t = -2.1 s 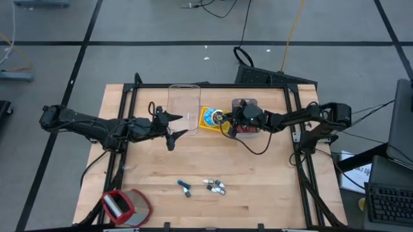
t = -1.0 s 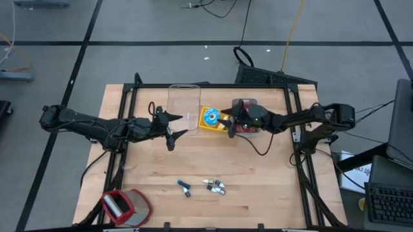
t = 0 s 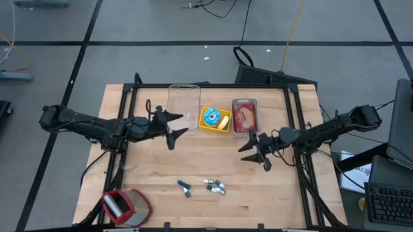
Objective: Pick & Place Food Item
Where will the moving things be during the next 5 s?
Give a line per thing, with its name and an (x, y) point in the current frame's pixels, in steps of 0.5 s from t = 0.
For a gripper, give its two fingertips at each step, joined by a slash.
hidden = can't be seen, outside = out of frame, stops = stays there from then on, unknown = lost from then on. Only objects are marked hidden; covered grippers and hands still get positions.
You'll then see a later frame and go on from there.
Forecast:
dark teal tube: (184, 184) (184, 184) (184, 184) (185, 183) (189, 172) (194, 163) (185, 132) hidden hidden hidden (182, 121)
robot's left gripper: (183, 115)/(189, 128) (190, 146)/(189, 159) (187, 173)/(184, 186) (188, 175)/(186, 183) (191, 167)/(191, 172) (198, 165)/(198, 167) (188, 131)/(189, 133) (178, 107)/(179, 108) (181, 112)/(182, 113) (179, 111)/(182, 113) (182, 111)/(187, 117)

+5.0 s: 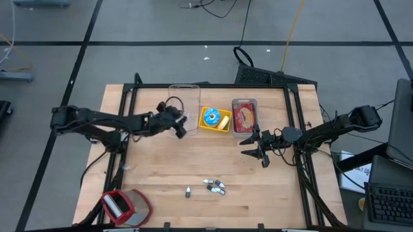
dark teal tube: (182, 121) (183, 121) (186, 124) (189, 127) (192, 130) stops
small white bottle with teal cap: (188, 192) (188, 192) (189, 190) (189, 188) (190, 186) hidden (183, 178) (183, 178) (189, 178) (191, 176) (192, 179)
robot's left gripper: (182, 111)/(187, 117) (191, 155)/(189, 164) (187, 191)/(183, 200) (189, 199)/(186, 208) (193, 191)/(190, 200) (194, 184)/(193, 192) (182, 172)/(184, 179) (181, 174)/(183, 181) (189, 173)/(191, 180) (188, 170)/(188, 179) (192, 172)/(190, 181)

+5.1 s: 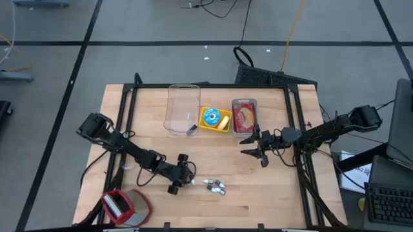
small white bottle with teal cap: (192, 179) (193, 179) (193, 179) (192, 179) (190, 179) (185, 160) (180, 134) (178, 122) (181, 130) (183, 133) (183, 133)
robot's left gripper: (193, 174)/(191, 182) (196, 174)/(193, 182) (193, 177)/(191, 185) (192, 177)/(191, 184) (194, 179)/(193, 182) (190, 160)/(189, 163) (184, 129)/(185, 131) (181, 118)/(183, 120) stops
robot's right gripper: (240, 151)/(239, 143) (240, 150)/(239, 142) (240, 150)/(239, 143) (240, 150)/(238, 143) (240, 150)/(238, 143) (240, 150)/(239, 143) (240, 150)/(239, 142) (240, 149)/(238, 142) (240, 149)/(238, 142) (232, 166)/(230, 159) (220, 185)/(220, 177)

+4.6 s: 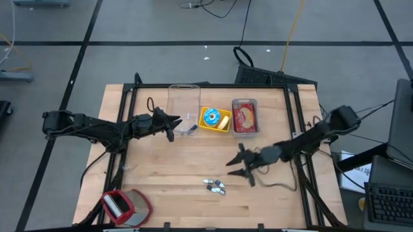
small white bottle with blue cap: (220, 184) (220, 184) (220, 184) (220, 184) (220, 182) (220, 168) (216, 143) (208, 129) stops
robot's left gripper: (181, 117)/(183, 120) (181, 117)/(183, 120) (181, 117)/(183, 120) (181, 117)/(183, 120) (181, 117)/(183, 120) (181, 117)/(183, 120) (181, 117)/(183, 120) (182, 118)/(184, 120) (196, 122)/(199, 128) (206, 127)/(209, 132) (206, 127)/(208, 130)
robot's right gripper: (228, 173)/(226, 165) (219, 187)/(219, 180) (220, 187)/(221, 180) (220, 186)/(221, 178) (221, 183)/(221, 179) (220, 169)/(220, 166) (215, 144)/(216, 141) (208, 130)/(208, 127) (205, 131)/(205, 128) (206, 130)/(206, 127) (206, 127)/(206, 125)

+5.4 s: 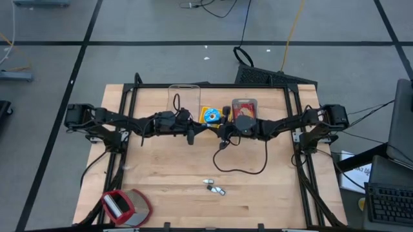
small white bottle with blue cap: (206, 125) (201, 120) (183, 112) (182, 120) (182, 127) (182, 130) stops
robot's left gripper: (206, 125)/(207, 126) (202, 119)/(202, 121) (183, 112)/(184, 113) (180, 116)/(181, 118) (179, 116)/(182, 118) stops
robot's right gripper: (206, 127)/(207, 124) (206, 128)/(207, 123) (206, 128)/(206, 123) (206, 127)/(206, 122) (205, 128)/(206, 123) (205, 150)/(204, 145) (214, 186)/(211, 177) (216, 200)/(216, 188) (218, 198)/(219, 188) (218, 197)/(219, 190) (218, 194)/(217, 190)

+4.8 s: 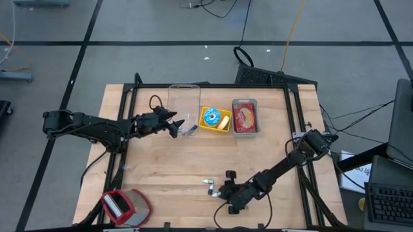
small white bottle with gray cap: (217, 194) (223, 175) (226, 156) (220, 143) (219, 142) (219, 142) (219, 142) (219, 142) (218, 142) (213, 137) (199, 127)
robot's left gripper: (177, 113)/(185, 120) (177, 113)/(185, 120) (178, 112)/(185, 119) (177, 111)/(185, 116) (190, 121)/(193, 130) (212, 133)/(213, 146) (217, 135)/(218, 148) (217, 138)/(218, 144) (218, 139)/(218, 143) (216, 135)/(216, 137) (196, 114)/(197, 116)
robot's right gripper: (219, 197)/(218, 191) (221, 186)/(221, 184) (229, 157)/(229, 154) (220, 144)/(220, 142) (219, 143)/(219, 141) (218, 143)/(219, 140) (218, 143)/(219, 140) (218, 144)/(218, 142) (218, 144)/(218, 142) (218, 144)/(218, 140) (219, 145)/(219, 138)

